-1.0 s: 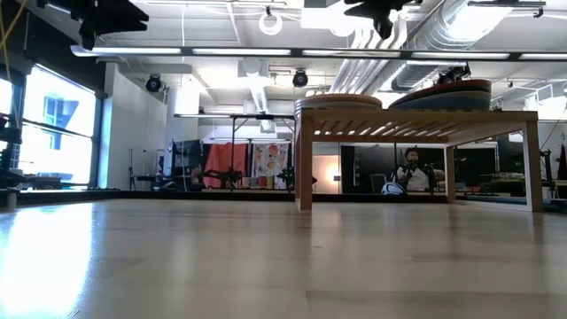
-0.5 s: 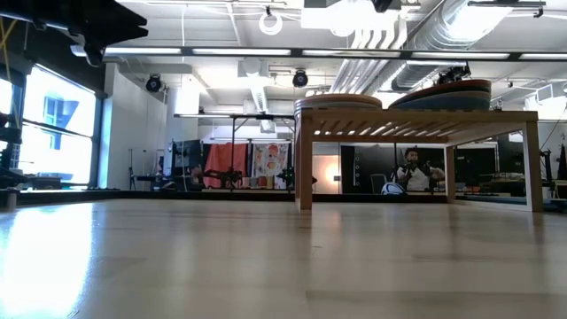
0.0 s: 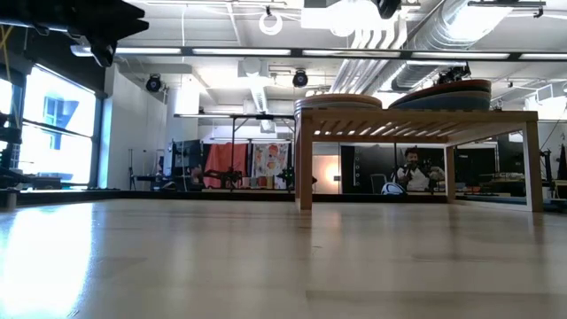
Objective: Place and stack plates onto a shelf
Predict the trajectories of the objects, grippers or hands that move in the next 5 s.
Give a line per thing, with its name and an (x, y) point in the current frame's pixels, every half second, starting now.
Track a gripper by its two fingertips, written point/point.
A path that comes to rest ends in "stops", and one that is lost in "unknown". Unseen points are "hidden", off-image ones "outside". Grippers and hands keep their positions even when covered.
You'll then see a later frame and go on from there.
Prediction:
robot's left gripper: (150, 26)/(147, 17) (152, 27)/(147, 19) (150, 42)/(144, 34) (144, 78)/(138, 71) (140, 97)/(133, 91) stops
robot's right gripper: outside outside outside outside outside outside outside outside (473, 5)/(463, 17) (460, 45)/(451, 55) (460, 69)/(452, 79)

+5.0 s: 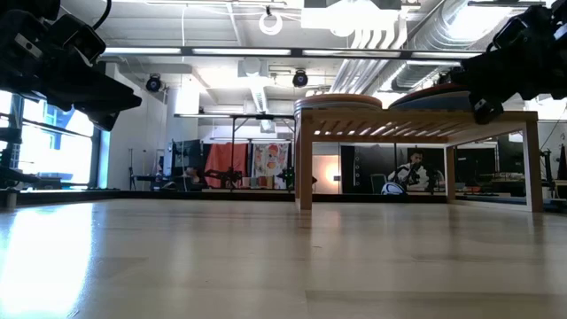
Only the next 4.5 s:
robot's left gripper: (139, 101)/(132, 94) (139, 101)/(132, 94) (138, 83)/(131, 76) (132, 43)/(125, 33) stops

